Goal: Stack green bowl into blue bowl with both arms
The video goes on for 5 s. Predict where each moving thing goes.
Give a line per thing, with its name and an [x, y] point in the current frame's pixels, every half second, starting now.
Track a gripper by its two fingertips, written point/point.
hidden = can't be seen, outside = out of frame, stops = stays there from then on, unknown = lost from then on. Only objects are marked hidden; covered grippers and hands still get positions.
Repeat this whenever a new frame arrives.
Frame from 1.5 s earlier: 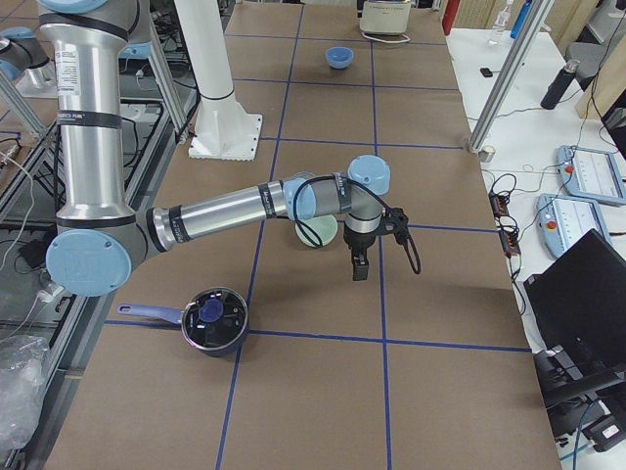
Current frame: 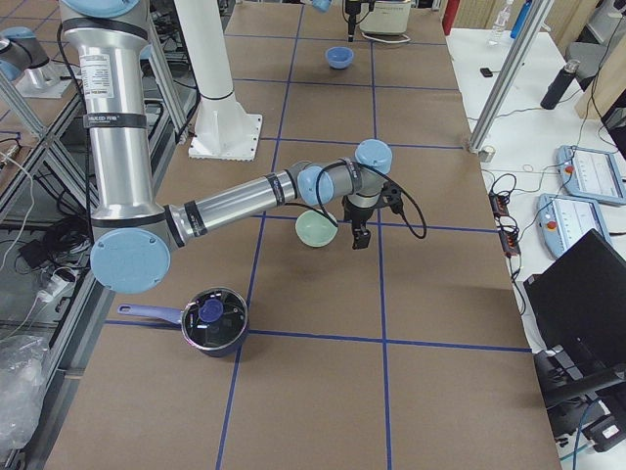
blue bowl: [339, 57] [339, 57] [339, 57] [339, 57] [337, 58] [347, 61] [355, 69] [352, 91] [349, 106] [347, 117] [345, 127]
robot's left gripper: [350, 34]/[349, 41] [344, 37]/[342, 43] [341, 39]/[339, 45] [338, 46]/[336, 51] [337, 51]/[336, 52] [342, 53]/[342, 53] [351, 63]/[351, 64] [345, 87]/[346, 87] [341, 108]/[341, 108] [339, 117]/[339, 117] [338, 120]/[338, 120]
robot's right gripper: [347, 221]/[356, 247] [342, 221]/[351, 246] [332, 225]/[343, 249] [324, 222]/[335, 245] [323, 220]/[333, 243] [323, 220]/[334, 243] [323, 220]/[334, 243] [324, 227]/[334, 249] [325, 232]/[333, 249] [326, 235]/[331, 245] [328, 239]/[329, 242]

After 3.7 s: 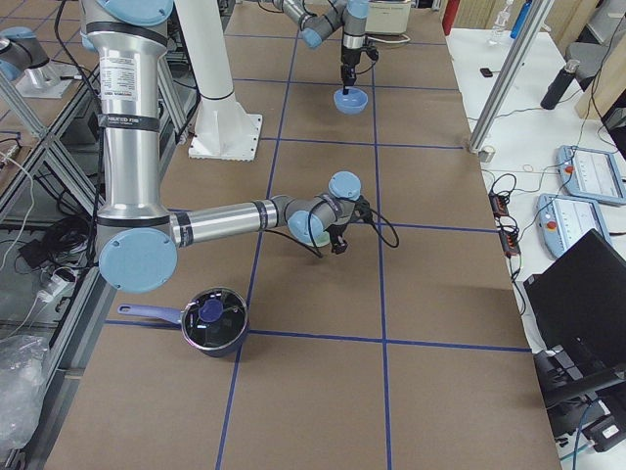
green bowl: [316, 228] [316, 228] [316, 228] [317, 227] [319, 222] [324, 215] [346, 178] [350, 154] [346, 136] [342, 117] [343, 121]
blue bowl: [350, 100] [348, 110] [346, 121] [344, 129] stops
robot's left gripper: [343, 94]/[344, 94] [340, 113]/[340, 114] [338, 118]/[339, 119] [338, 120]/[339, 121] [338, 115]/[342, 121] [353, 97]/[359, 104] [367, 78]/[372, 85] [379, 55]/[380, 62] [381, 42]/[379, 50] stops
robot's right gripper: [324, 230]/[334, 250] [326, 234]/[332, 247] [328, 238]/[330, 242] [328, 239]/[329, 242] [329, 238]/[330, 239] [335, 227]/[335, 228] [355, 196]/[355, 198] [360, 153]/[360, 154] [347, 129]/[347, 130] stops

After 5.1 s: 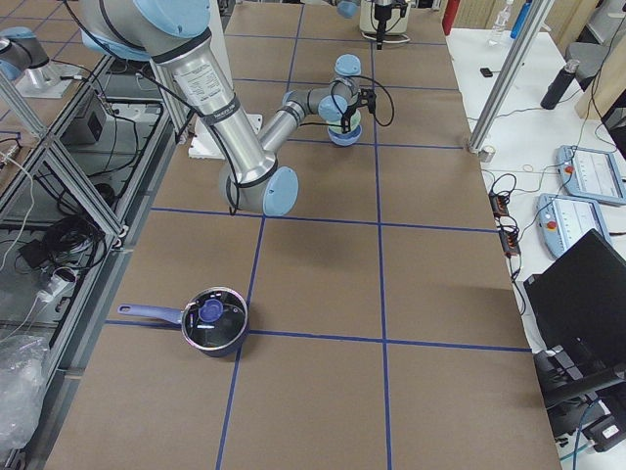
robot's left gripper: [380, 40]/[377, 49] [380, 40]/[377, 49] [380, 41]/[377, 49] [380, 41]/[377, 49] [380, 41]/[377, 49] [380, 40]/[377, 49] [380, 40]/[377, 49] [382, 37]/[379, 46] [387, 15]/[384, 24] outside/[375, 5] outside
robot's right gripper: [344, 131]/[344, 131] [346, 133]/[346, 134] [348, 134]/[348, 135] [348, 133]/[348, 134] [347, 133]/[347, 135] [349, 123]/[351, 139] [366, 116]/[369, 136] [376, 142]/[379, 166] [391, 179]/[396, 204] [388, 231]/[391, 259] [361, 285]/[364, 317]

